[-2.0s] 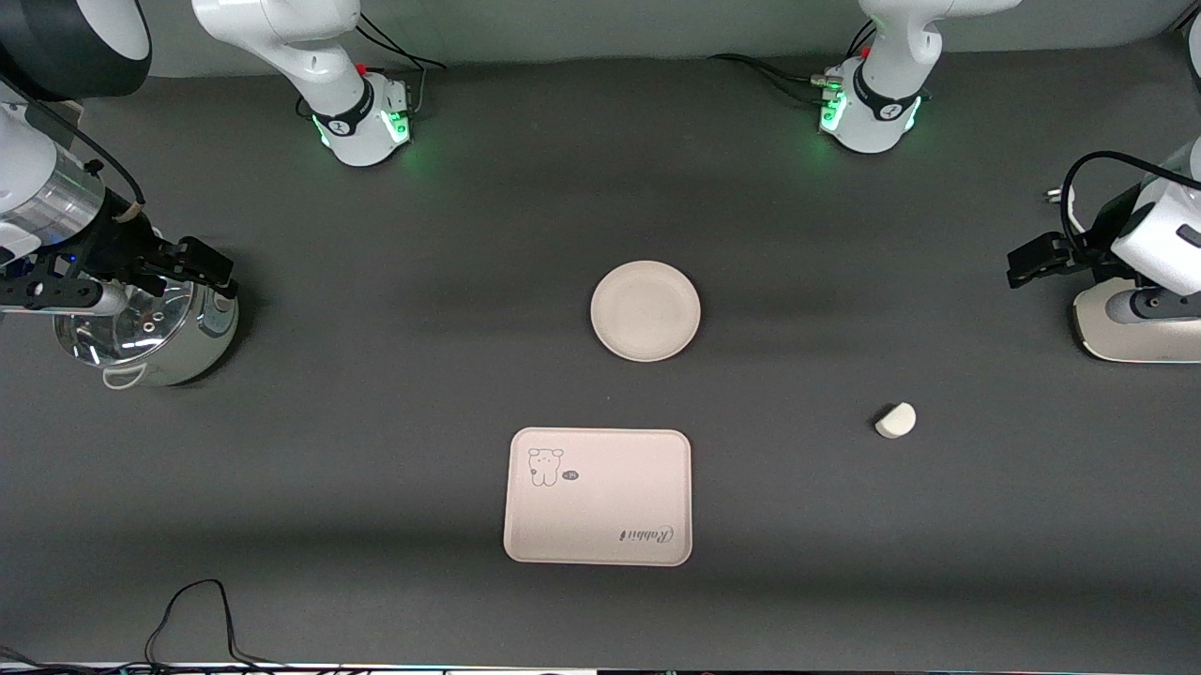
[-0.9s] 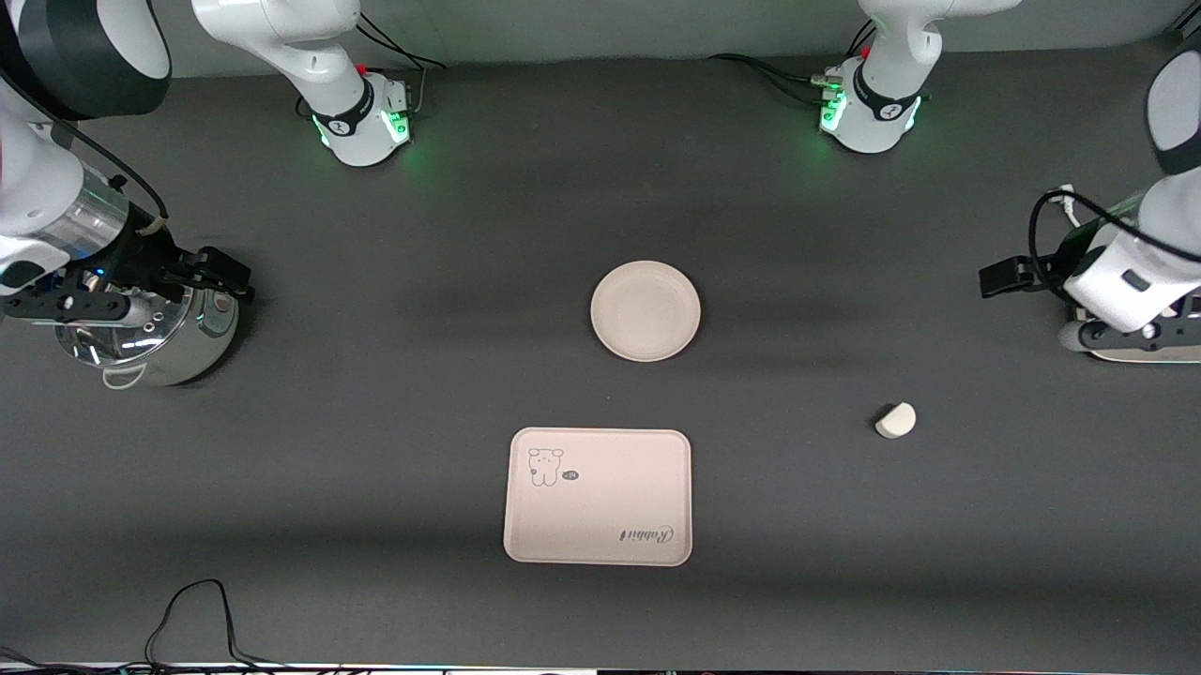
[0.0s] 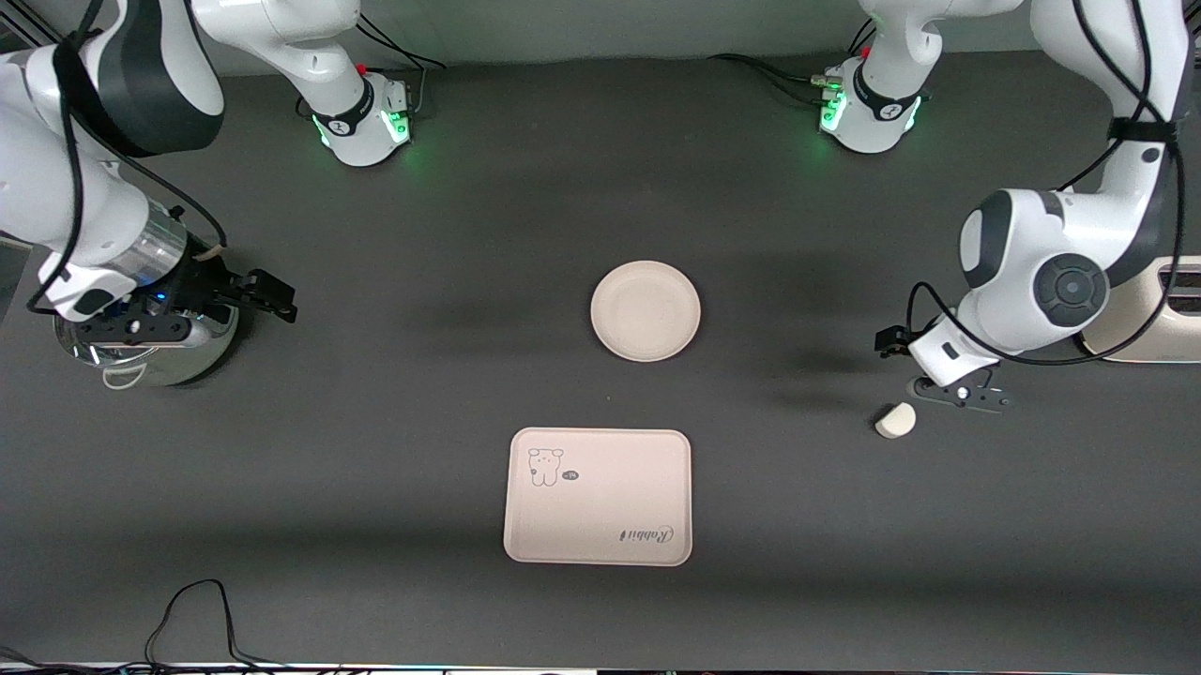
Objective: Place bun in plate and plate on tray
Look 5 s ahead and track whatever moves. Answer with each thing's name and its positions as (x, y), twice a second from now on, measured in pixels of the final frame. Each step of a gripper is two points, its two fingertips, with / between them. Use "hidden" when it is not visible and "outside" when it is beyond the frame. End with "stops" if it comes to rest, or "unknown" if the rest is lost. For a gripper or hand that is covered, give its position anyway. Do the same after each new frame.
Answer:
robot's left gripper: (884, 352)/(940, 363) (872, 377)/(921, 403) (874, 395)/(917, 428) (877, 404)/(915, 435) (889, 421)/(900, 429) (900, 401)/(905, 405) (897, 305)/(904, 307) (683, 253)/(689, 254) (634, 269)/(638, 268) (640, 296)/(644, 296) (626, 303)/(652, 300)
robot's right gripper: (231, 317)/(292, 317) (274, 323)/(331, 321) (309, 324)/(363, 322) (370, 334)/(423, 333) (386, 347)/(437, 347) (399, 344)/(449, 344) (438, 351)/(486, 352) (436, 356)/(483, 358) (466, 354)/(513, 358) (473, 366)/(518, 370) (487, 360)/(533, 362)

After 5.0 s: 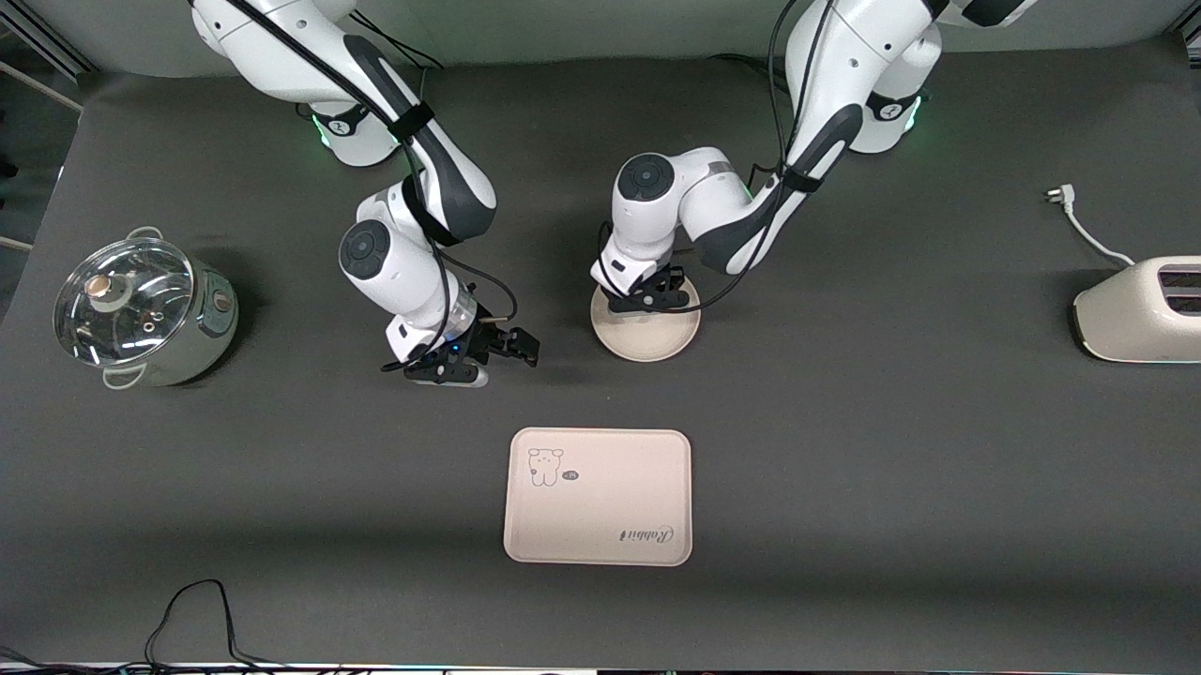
small white bun: hidden hidden hidden hidden (644, 315) (644, 315) (644, 314) (645, 313) (650, 326) (654, 344) (624, 398)
round beige plate: (646, 309) (646, 309) (646, 309) (646, 309) (646, 309) (646, 309) (647, 310) (649, 311) (654, 323) (657, 340) (626, 395)
robot's left gripper: (625, 303)/(652, 300) (616, 302)/(664, 297) (616, 302)/(664, 297) (616, 302)/(664, 297) (616, 302)/(664, 297) (642, 319)/(693, 311) (797, 343)/(858, 340) (947, 333)/(1016, 329) (1010, 286)/(1088, 278) (1034, 317)/(1114, 306) (1003, 321)/(1080, 313)
robot's right gripper: (488, 360)/(533, 362) (491, 358)/(537, 360) (491, 358)/(537, 360) (493, 357)/(538, 359) (505, 353)/(550, 354) (526, 350)/(571, 349) (577, 329)/(620, 326) (595, 325)/(619, 323) (607, 329)/(611, 329) (602, 337)/(605, 337) (569, 384)/(572, 384)

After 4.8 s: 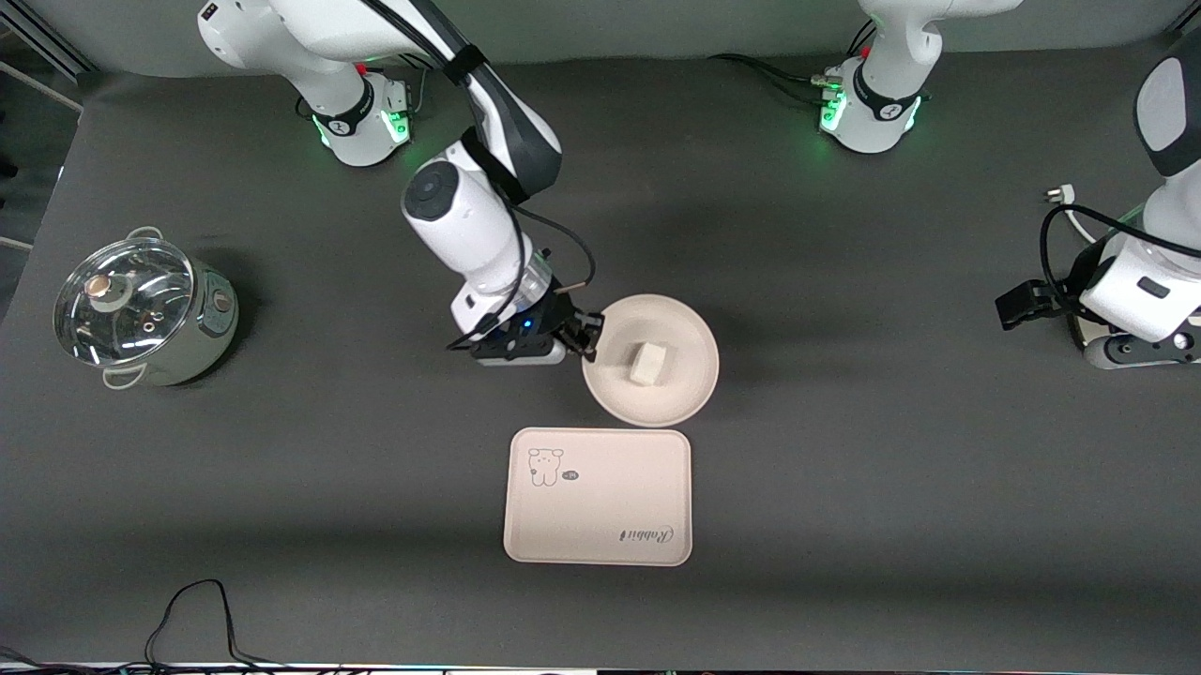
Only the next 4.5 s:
small white bun: (647, 364) (589, 449) (583, 499) (602, 502) (609, 501) stops
round beige plate: (649, 360) (591, 447) (585, 497) (604, 501) (611, 501) stops
robot's right gripper: (589, 357)/(592, 357) (526, 436)/(529, 436) (515, 497)/(518, 497) (550, 497)/(553, 497) (554, 497)/(557, 498) (545, 503)/(576, 504) (492, 492)/(546, 492) (309, 430)/(366, 422) (200, 328)/(261, 323) (158, 252)/(223, 253)

